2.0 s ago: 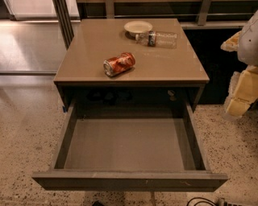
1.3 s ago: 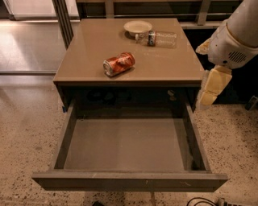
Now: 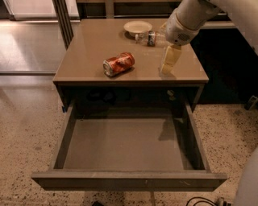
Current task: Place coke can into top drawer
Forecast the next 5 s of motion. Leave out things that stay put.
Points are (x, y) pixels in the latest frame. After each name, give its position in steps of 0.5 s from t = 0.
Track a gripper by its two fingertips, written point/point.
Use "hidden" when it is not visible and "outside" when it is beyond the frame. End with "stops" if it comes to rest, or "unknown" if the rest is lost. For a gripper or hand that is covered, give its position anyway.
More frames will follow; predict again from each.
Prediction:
red coke can: (119, 64) (119, 64) (119, 64) (119, 64) (119, 64) (119, 64) (119, 63) (118, 61) (118, 60) stops
robot gripper: (158, 31)/(163, 76) (148, 31)/(154, 74) (137, 31)/(145, 72) (127, 32)/(136, 71) (116, 34)/(130, 72) (109, 37)/(125, 74) (111, 43)/(123, 73) (111, 50)/(119, 69) (111, 51)/(117, 67) (111, 50)/(116, 67) (110, 49)/(115, 66)

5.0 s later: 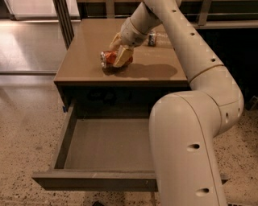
red coke can: (117, 59) (116, 50) (116, 53) (116, 64) (120, 74) (127, 89) (132, 104) (133, 116) (134, 134) (135, 146) (136, 146)
robot gripper: (110, 49)/(115, 66) (109, 39)/(116, 59) (109, 40)/(119, 63) (109, 51)/(120, 74) (113, 62)/(123, 85) (120, 78)/(130, 100) (125, 95)/(135, 114) (127, 107)/(136, 126) (129, 124)/(136, 144) (131, 135)/(137, 156) (132, 136)/(137, 156)

